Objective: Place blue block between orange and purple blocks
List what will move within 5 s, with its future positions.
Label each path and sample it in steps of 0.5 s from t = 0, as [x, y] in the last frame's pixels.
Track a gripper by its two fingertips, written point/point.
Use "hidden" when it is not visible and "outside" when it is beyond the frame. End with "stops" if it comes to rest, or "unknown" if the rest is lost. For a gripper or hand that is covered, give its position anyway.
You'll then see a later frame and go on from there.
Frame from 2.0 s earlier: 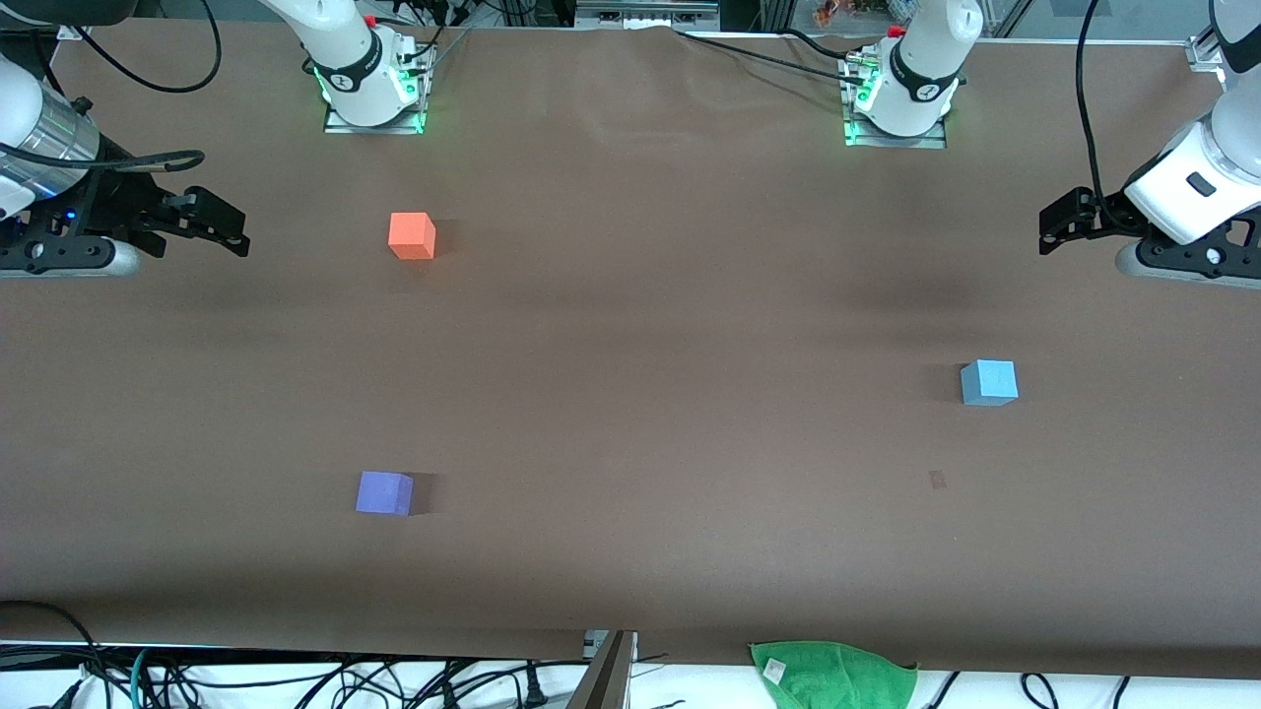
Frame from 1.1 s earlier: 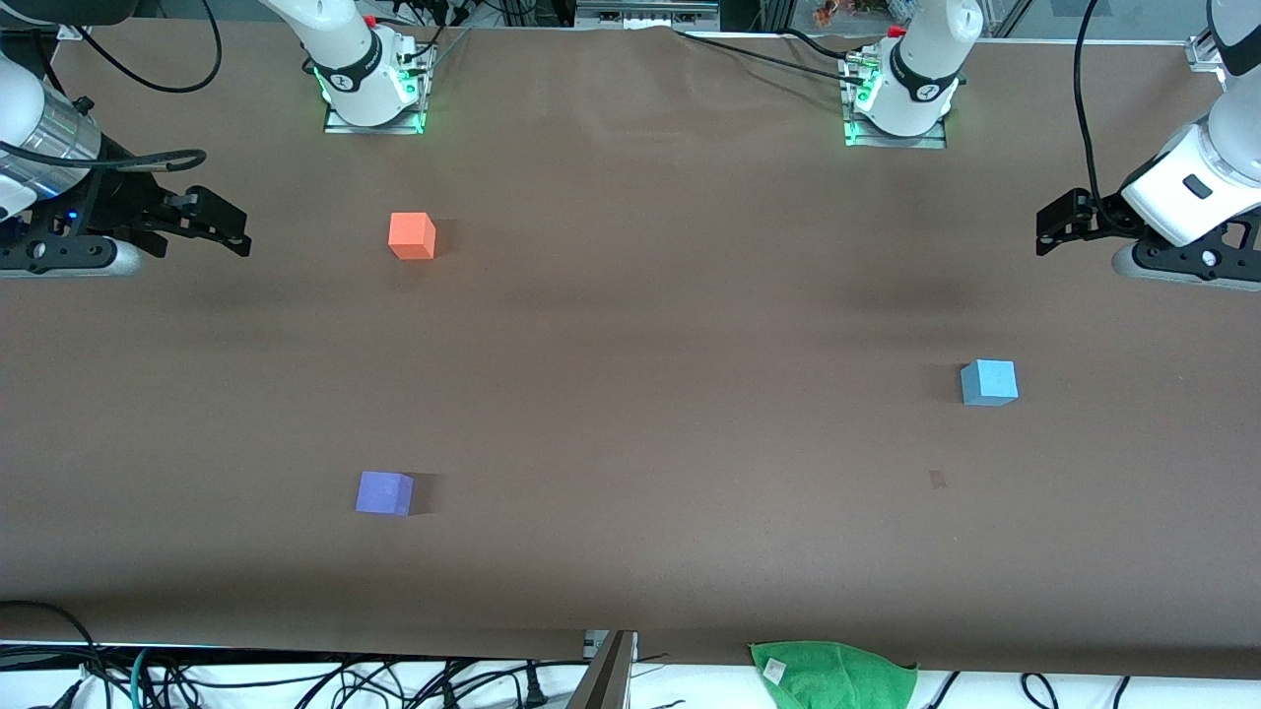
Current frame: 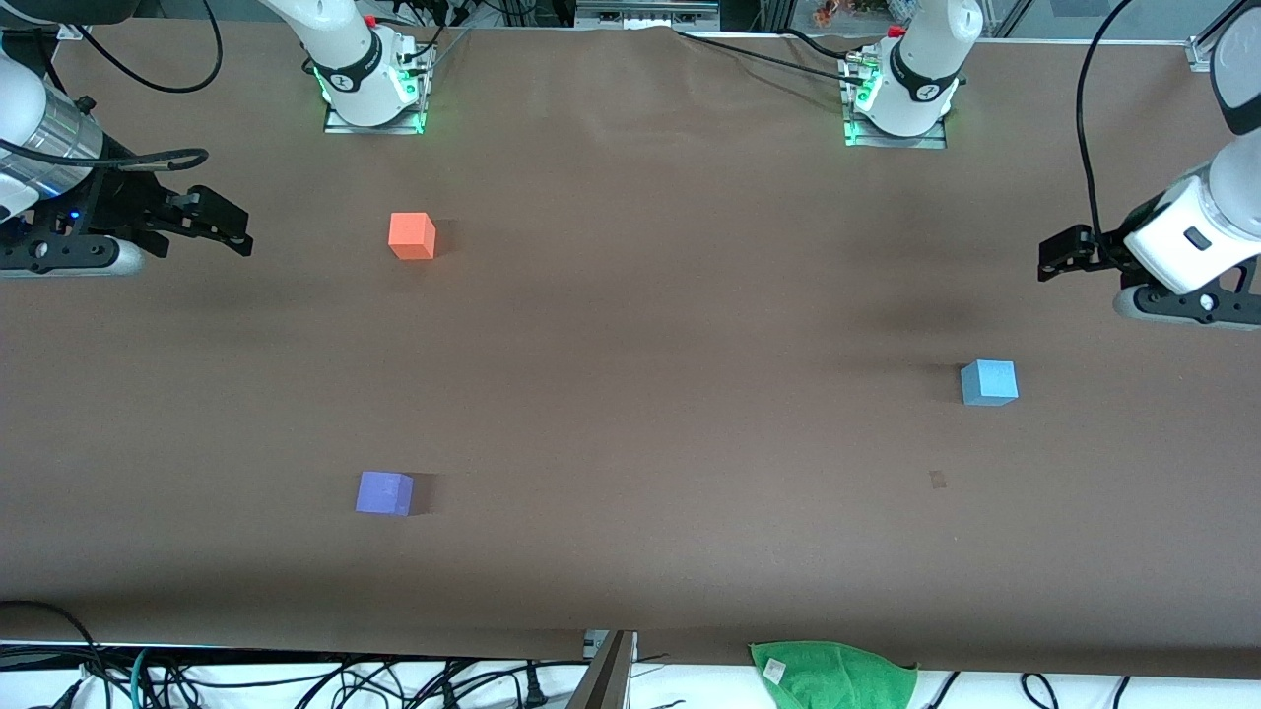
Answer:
light blue block: [989, 382] [989, 382] [989, 382] [989, 382] [991, 382] [980, 382] hidden hidden hidden [636, 364] [636, 364]
robot's left gripper: [1043, 274]/[1119, 282] [1033, 307]/[1102, 312] [994, 372]/[1054, 376] [970, 379]/[1024, 382] [971, 381]/[1012, 382] [966, 381]/[999, 384] [833, 344]/[867, 348] [656, 324]/[688, 325] [618, 359]/[655, 358] [667, 311]/[732, 303] [848, 298]/[923, 288]
robot's right gripper: [170, 250]/[246, 249] [170, 250]/[246, 249] [170, 250]/[246, 249] [169, 249]/[245, 248] [169, 249]/[245, 248] [168, 250]/[244, 249] [167, 251]/[243, 250] [177, 289]/[250, 290] [194, 302]/[265, 302] [218, 313]/[290, 311] [260, 309]/[331, 306]

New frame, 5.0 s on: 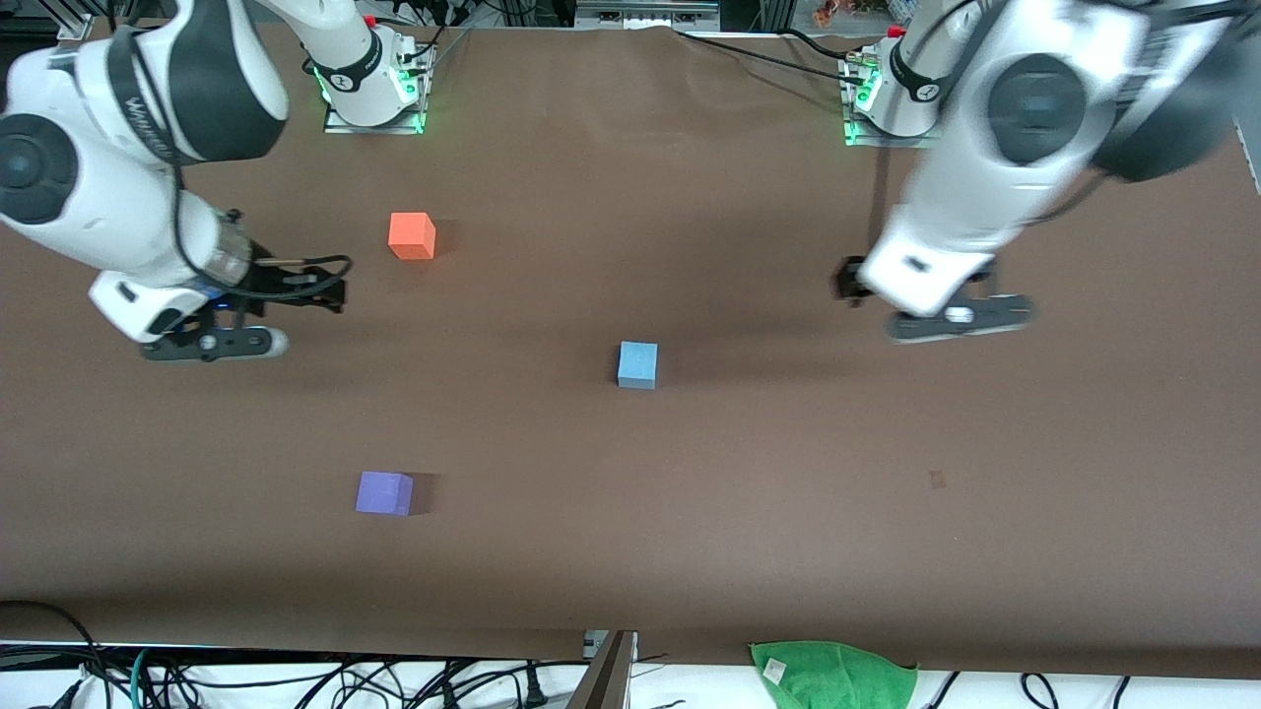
light blue block: [636, 364] [636, 364] [636, 364] [631, 374] [625, 384] [533, 417] [427, 356] [409, 338] [399, 344] stops
robot's left gripper: [856, 297]/[931, 287] [1039, 271]/[1122, 278] [1040, 264]/[1120, 273] [1044, 280]/[1125, 287] [1024, 275]/[1105, 283] [1024, 271]/[1105, 278] [1023, 268]/[1103, 273] stops
robot's right gripper: [265, 309]/[335, 305] [439, 331]/[499, 340] [605, 348]/[658, 359] [611, 362]/[662, 369] [623, 369]/[655, 374] [521, 407]/[554, 411] [401, 353]/[431, 354] [396, 333]/[424, 333] [382, 340]/[411, 340] [360, 353]/[412, 355] [270, 342]/[331, 347]

